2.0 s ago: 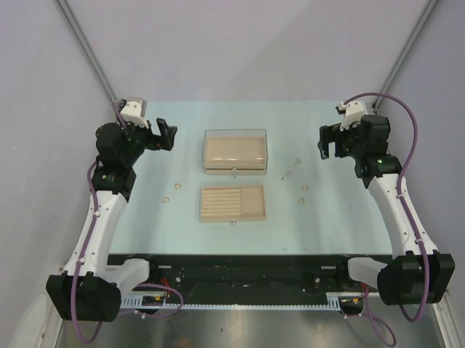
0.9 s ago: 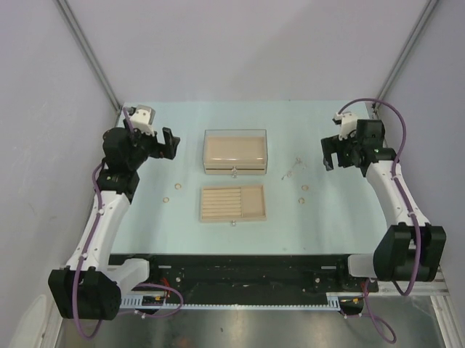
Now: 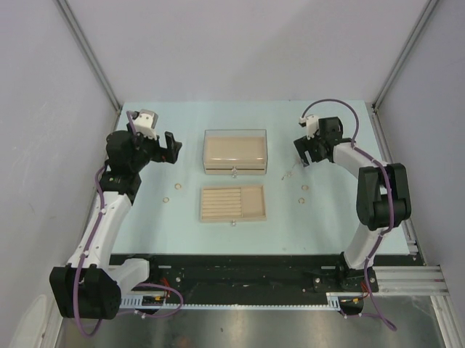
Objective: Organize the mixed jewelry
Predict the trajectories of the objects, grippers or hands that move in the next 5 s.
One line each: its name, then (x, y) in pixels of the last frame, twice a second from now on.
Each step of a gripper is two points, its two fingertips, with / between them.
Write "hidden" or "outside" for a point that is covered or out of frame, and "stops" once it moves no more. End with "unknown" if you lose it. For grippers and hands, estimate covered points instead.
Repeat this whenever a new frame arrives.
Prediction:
silver chain necklace: (292, 169) (292, 169) (292, 169) (292, 169) (292, 169) (292, 169) (291, 170) (291, 169) (288, 171) (273, 183) (263, 193)
robot's right gripper: (303, 160)/(320, 152) (299, 160)/(315, 152) (297, 163)/(311, 155) (296, 162)/(306, 156) (297, 163)/(303, 159) (298, 161)/(299, 160) (298, 163)/(298, 163) (298, 159)/(298, 159) (291, 159)/(291, 159) (277, 169)/(277, 169) (265, 185)/(265, 185)

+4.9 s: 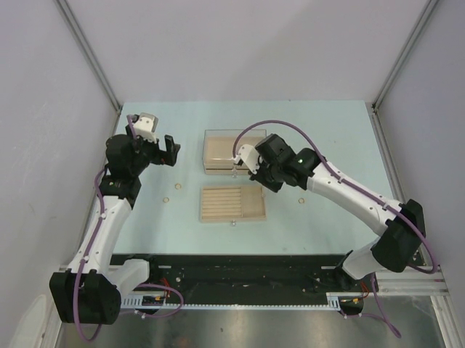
silver chain necklace: (264, 192) (258, 202) (257, 204) (256, 205) (255, 205) (254, 205) (254, 205) stops
robot's right gripper: (266, 183)/(266, 183) (259, 195)/(259, 195) (259, 199)/(259, 199) (258, 199)/(258, 199) (256, 197)/(256, 197) (255, 192)/(255, 192) (255, 192)/(255, 192) (255, 192)/(255, 192) (253, 188)/(253, 188) (254, 190)/(254, 188) (254, 193)/(256, 188)

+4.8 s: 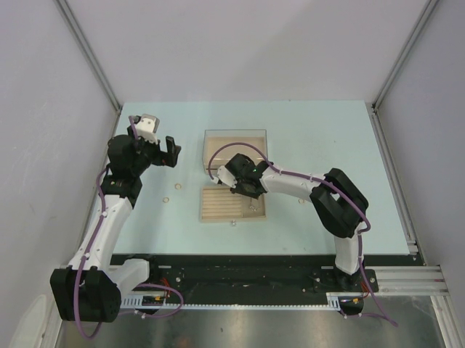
small gold ring: hidden hidden (305, 187) (305, 187) (305, 187) (305, 187) (305, 187) (305, 187) (305, 187) (305, 187) (297, 182)
robot's left gripper: (155, 140)/(179, 146) (155, 140)/(179, 146) (156, 140)/(180, 147) (157, 140)/(180, 147) (158, 140)/(181, 147) (158, 140)/(181, 147) (158, 140)/(181, 147) (158, 140)/(181, 147) (158, 140)/(181, 147) (158, 140)/(181, 147) (174, 143)/(195, 154)
robot's right gripper: (254, 193)/(256, 188) (254, 192)/(256, 186) (271, 174)/(275, 168) (300, 174)/(306, 170) (308, 183)/(315, 180) (306, 185)/(312, 183) (306, 186)/(311, 184) (306, 186)/(311, 184) (306, 187)/(310, 186) (308, 186)/(309, 186) (302, 183)/(302, 183)

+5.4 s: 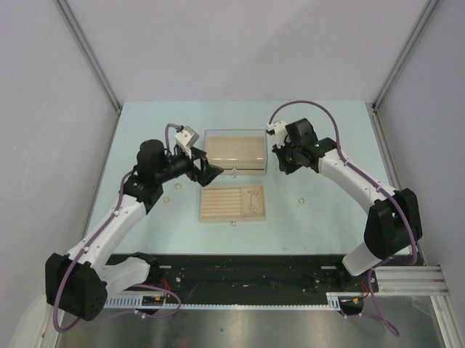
small gold ring: (280, 170) (260, 149) stops
robot's left gripper: (207, 154)/(223, 168) (232, 151)/(245, 163) (238, 146)/(249, 151) (247, 148)/(254, 150) (253, 148)/(257, 149) stops
robot's right gripper: (281, 168)/(281, 168) (260, 144)/(260, 144) (258, 144)/(258, 144) (257, 143)/(257, 143) (257, 144)/(257, 144) (257, 143)/(257, 143) (256, 144)/(256, 144) (256, 144)/(256, 144) (257, 145)/(257, 145) (257, 145)/(257, 145) (265, 141)/(273, 136)

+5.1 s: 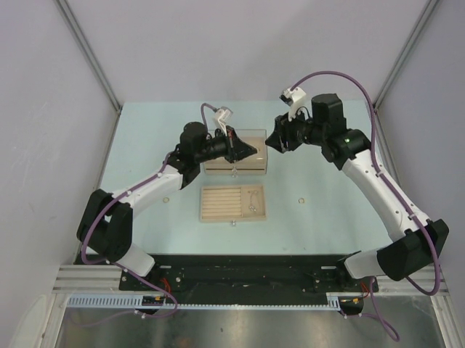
small gold ring: (259, 151) (262, 158) (262, 159) (262, 160) (262, 160) (262, 160) (261, 160) (261, 160) (254, 166) (248, 173) hidden
robot's left gripper: (257, 150)/(257, 150) (261, 157)/(261, 157) (261, 159)/(261, 159) (261, 159)/(261, 159) (261, 160)/(261, 160) (260, 160)/(260, 160) (260, 160)/(260, 160) (260, 159)/(260, 160) (249, 151)/(253, 159) (189, 134)/(202, 135) (170, 147)/(185, 145)
robot's right gripper: (266, 142)/(273, 136) (262, 159)/(267, 151) (263, 160)/(265, 155) (261, 162)/(262, 158) (261, 161)/(262, 158) (262, 160)/(263, 158) (262, 160)/(262, 159) (261, 160)/(262, 159) (264, 159)/(265, 158) (243, 177)/(243, 176) (230, 194)/(230, 193)

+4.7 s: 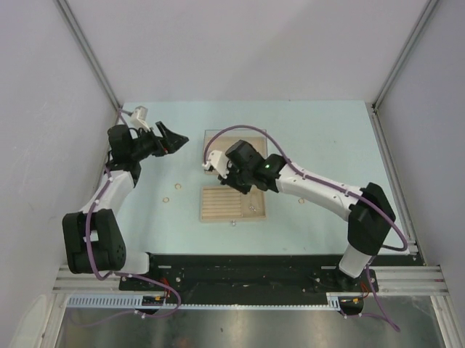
robot's left gripper: (174, 141)/(188, 138) (168, 148)/(184, 147) (168, 151)/(184, 150) (167, 151)/(183, 150) (161, 151)/(177, 149) (159, 149)/(175, 148) (159, 151)/(175, 149) stops
robot's right gripper: (234, 186)/(235, 185) (229, 198)/(229, 197) (226, 198)/(226, 198) (219, 195)/(219, 195) (215, 194)/(215, 193) (215, 195)/(215, 194) (215, 195)/(215, 194) (215, 195)/(215, 195) (214, 195)/(215, 194) (215, 196)/(215, 192) (215, 196)/(216, 190)

